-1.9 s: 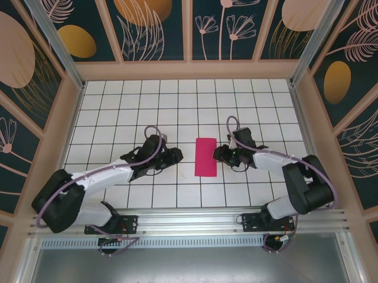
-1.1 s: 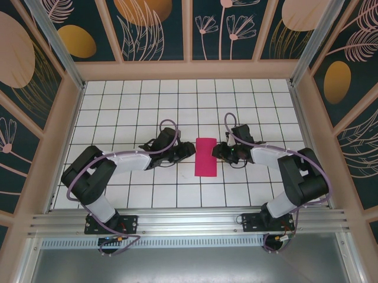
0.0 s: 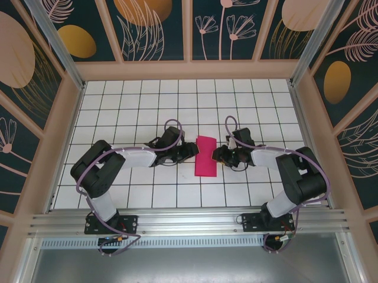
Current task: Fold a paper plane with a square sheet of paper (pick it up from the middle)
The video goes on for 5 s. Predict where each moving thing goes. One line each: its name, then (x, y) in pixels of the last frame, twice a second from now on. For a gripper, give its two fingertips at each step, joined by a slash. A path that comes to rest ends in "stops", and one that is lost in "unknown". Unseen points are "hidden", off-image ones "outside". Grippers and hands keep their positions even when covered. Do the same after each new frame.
pink folded paper: (206, 156) (206, 156) (206, 156) (206, 156) (206, 156) (206, 156) (199, 158) stops
robot's left gripper: (191, 155)/(198, 152) (193, 157)/(200, 153) (195, 158)/(201, 155) (198, 158)/(203, 155) (204, 150)/(205, 150) (203, 152)/(203, 152) (193, 153)/(194, 153) stops
robot's right gripper: (212, 157)/(217, 160) (212, 157)/(217, 160) (212, 157)/(217, 160) (212, 157)/(217, 160) (217, 151)/(223, 155) (215, 147)/(223, 150) (203, 155)/(212, 153) (190, 176)/(198, 169) (186, 177)/(194, 169) (188, 173)/(194, 168) (192, 169)/(192, 169)

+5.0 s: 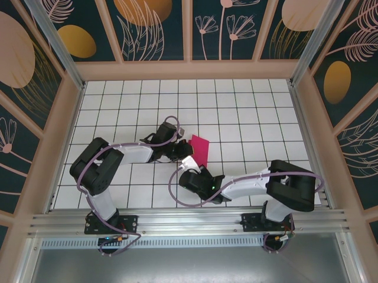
robot's left gripper: (192, 153)/(193, 153) (175, 142)/(185, 136) (174, 152)/(177, 151) (182, 165)/(183, 164) (181, 164)/(186, 161) (184, 163)/(191, 156) (187, 163)/(194, 156) (192, 160)/(196, 156) (194, 159)/(197, 156) stops
robot's right gripper: (192, 169)/(192, 169) (192, 164)/(193, 164) (191, 164)/(192, 164) (192, 168)/(192, 168) (192, 169)/(193, 169) (192, 170)/(193, 170) (192, 168)/(192, 168) (192, 171)/(197, 170) (188, 170)/(197, 167) (186, 174)/(200, 167) (186, 174)/(195, 169)

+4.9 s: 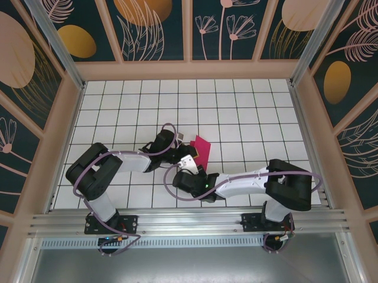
robot's left gripper: (195, 158)/(198, 155) (196, 158)/(199, 155) (196, 157)/(199, 154) (182, 149)/(189, 143) (181, 160)/(183, 158) (183, 168)/(184, 168) stops
robot's right gripper: (184, 175)/(195, 168) (190, 172)/(192, 171) (191, 171)/(192, 171) (195, 168)/(195, 168) (194, 167)/(194, 167) (194, 169)/(195, 169) (197, 169)/(198, 169) (199, 167)/(199, 167) stops

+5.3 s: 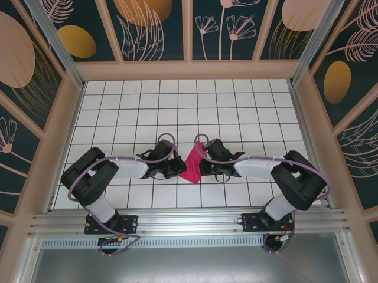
robot's left gripper: (186, 170)/(186, 170) (186, 170)/(186, 170) (183, 167)/(186, 166) (191, 157)/(193, 156) (193, 161)/(195, 160) stops
robot's right gripper: (201, 168)/(202, 168) (201, 168)/(201, 168) (201, 168)/(201, 168) (200, 167)/(200, 167) (200, 167)/(200, 167) (200, 167)/(200, 167) (200, 160)/(204, 160) (195, 171)/(195, 171) (194, 175)/(194, 175) stops

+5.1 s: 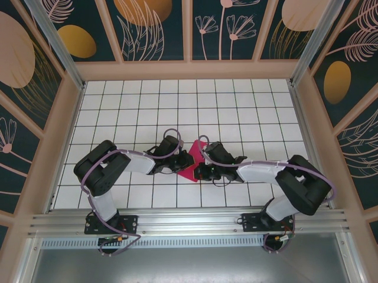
robot's left gripper: (193, 164)/(194, 163) (193, 164)/(194, 163) (193, 164)/(195, 163) (193, 164)/(195, 163) (193, 164)/(195, 163) (193, 163)/(196, 161) (195, 162)/(197, 161) (194, 161)/(196, 159) (189, 154)/(191, 152) (183, 147)/(186, 145) (188, 154)/(190, 152)

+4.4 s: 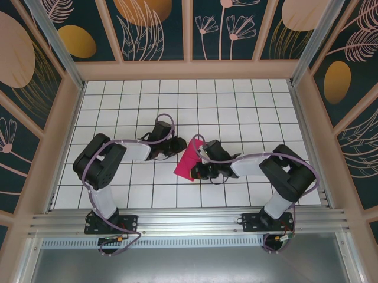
robot's left gripper: (183, 148)/(186, 146) (186, 151)/(188, 150) (188, 159)/(190, 158) (187, 159)/(190, 158) (187, 159)/(190, 158) (187, 158)/(189, 157) (187, 159)/(189, 157) (182, 151)/(187, 148) (186, 156)/(189, 154) (187, 159)/(189, 158) (186, 161)/(188, 160)
robot's right gripper: (192, 176)/(192, 176) (193, 175)/(194, 175) (193, 175)/(194, 175) (193, 170)/(193, 170) (189, 168)/(189, 169) (189, 169)/(189, 169) (189, 173)/(190, 173) (188, 165)/(189, 166) (192, 172)/(193, 172) (189, 175)/(189, 175) (187, 177)/(188, 177)

